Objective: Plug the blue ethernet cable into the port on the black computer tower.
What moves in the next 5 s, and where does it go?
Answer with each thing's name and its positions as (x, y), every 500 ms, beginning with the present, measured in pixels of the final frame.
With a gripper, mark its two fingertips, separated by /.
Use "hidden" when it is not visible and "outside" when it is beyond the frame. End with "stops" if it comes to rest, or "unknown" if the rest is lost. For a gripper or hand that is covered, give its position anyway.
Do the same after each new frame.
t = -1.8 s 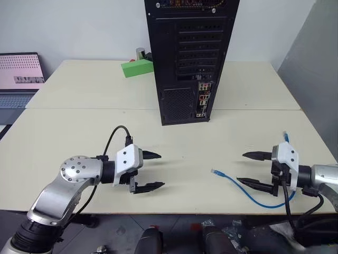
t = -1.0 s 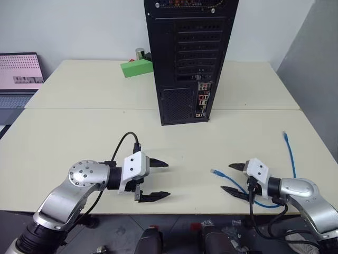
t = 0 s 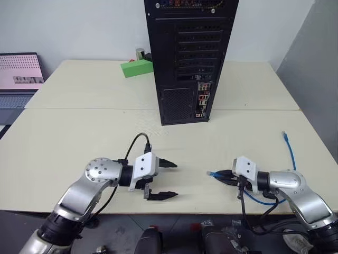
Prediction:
blue ethernet cable: (263, 180) (254, 179) (247, 178) (247, 177) (244, 174) (243, 171) (242, 168) (242, 168) (245, 162) (247, 155) (243, 145)
left gripper: (177, 166)/(178, 194) (186, 167)/(186, 187) (192, 169)/(192, 180) (192, 172)/(191, 177) (188, 164)/(187, 169) (188, 158)/(186, 165) (188, 153)/(186, 160) (187, 153)/(185, 159) (177, 136)/(185, 147) (167, 119)/(185, 135) (166, 112)/(184, 125)
right gripper: (215, 173)/(214, 177) (203, 173)/(202, 177) (194, 173)/(193, 178) (196, 168)/(195, 180) (207, 160)/(205, 179) (194, 156)/(188, 171) (191, 155)/(186, 164) (191, 156)/(189, 159) (202, 141)/(200, 145) (211, 125)/(210, 128) (207, 110)/(205, 112)

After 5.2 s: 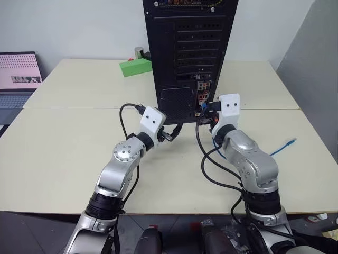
blue ethernet cable: (241, 143) (240, 141) (240, 141) (240, 141) (240, 141) (239, 141) (238, 140) stops
right gripper: (205, 106)/(203, 108) (204, 101)/(202, 103) (204, 99)/(202, 102) (204, 99)/(201, 102) (203, 99)/(201, 102) (204, 99)/(202, 102) (202, 99)/(200, 101) (201, 98)/(199, 101) stops

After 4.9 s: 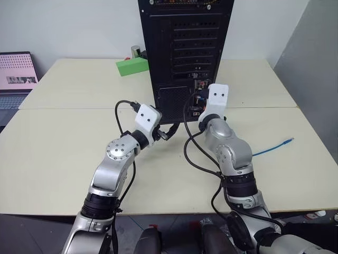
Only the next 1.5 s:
left gripper: (162, 107)/(180, 121) (159, 106)/(178, 121) (159, 106)/(177, 121) (156, 106)/(172, 121)
right gripper: (200, 97)/(198, 99) (197, 96)/(195, 99) (196, 95)/(192, 100) (202, 98)/(191, 108)

